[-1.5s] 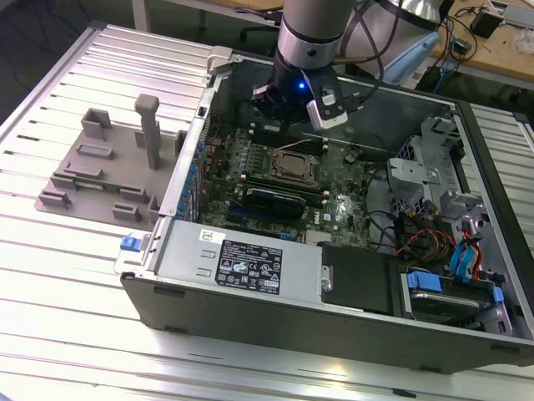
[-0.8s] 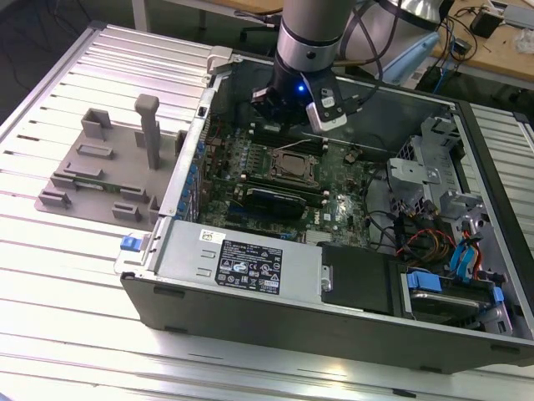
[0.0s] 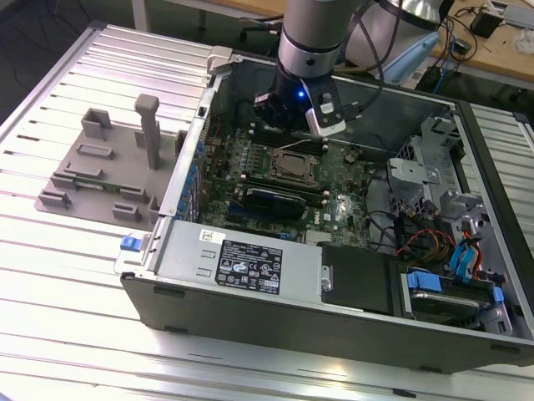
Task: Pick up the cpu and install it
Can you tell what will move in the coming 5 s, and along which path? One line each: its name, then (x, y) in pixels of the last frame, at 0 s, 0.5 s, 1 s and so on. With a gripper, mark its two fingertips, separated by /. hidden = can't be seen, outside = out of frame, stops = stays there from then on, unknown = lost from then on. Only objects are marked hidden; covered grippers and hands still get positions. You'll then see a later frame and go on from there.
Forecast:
black robot gripper: (281, 142)/(285, 143) (284, 143)/(288, 144) (287, 145)/(291, 145) (291, 146)/(294, 147) (292, 146)/(295, 147) (293, 145)/(296, 146) (294, 145)/(297, 146) (295, 145)/(298, 146) (296, 147)/(299, 148) stops

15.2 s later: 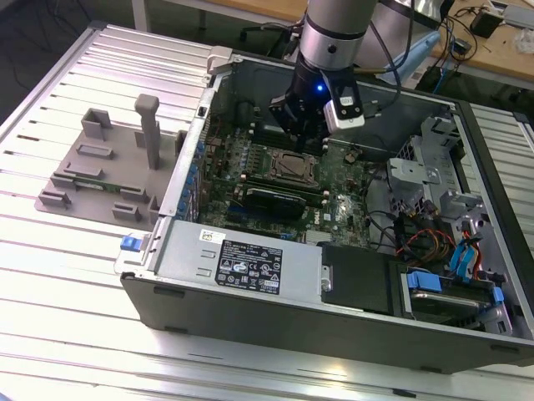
black robot gripper: (297, 151)/(300, 152) (298, 149)/(301, 149) (298, 150)/(302, 151) (298, 157)/(301, 157) (296, 163)/(300, 164) (293, 166)/(296, 167) (290, 169)/(293, 170) (286, 172)/(290, 173) (284, 174)/(287, 175) stops

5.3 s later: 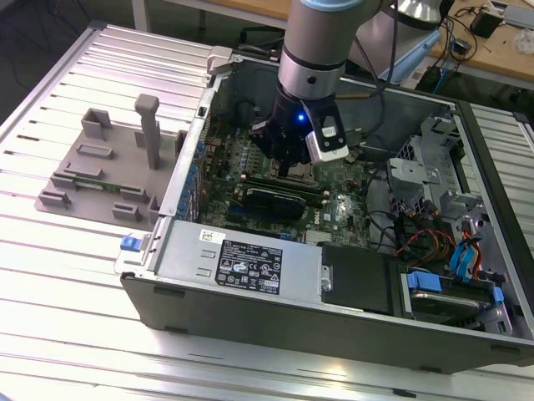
black robot gripper: (280, 175)/(284, 176) (279, 176)/(282, 177) (278, 177)/(281, 178) (276, 178)/(280, 179) (275, 179)/(278, 180) (274, 180)/(277, 180) stops

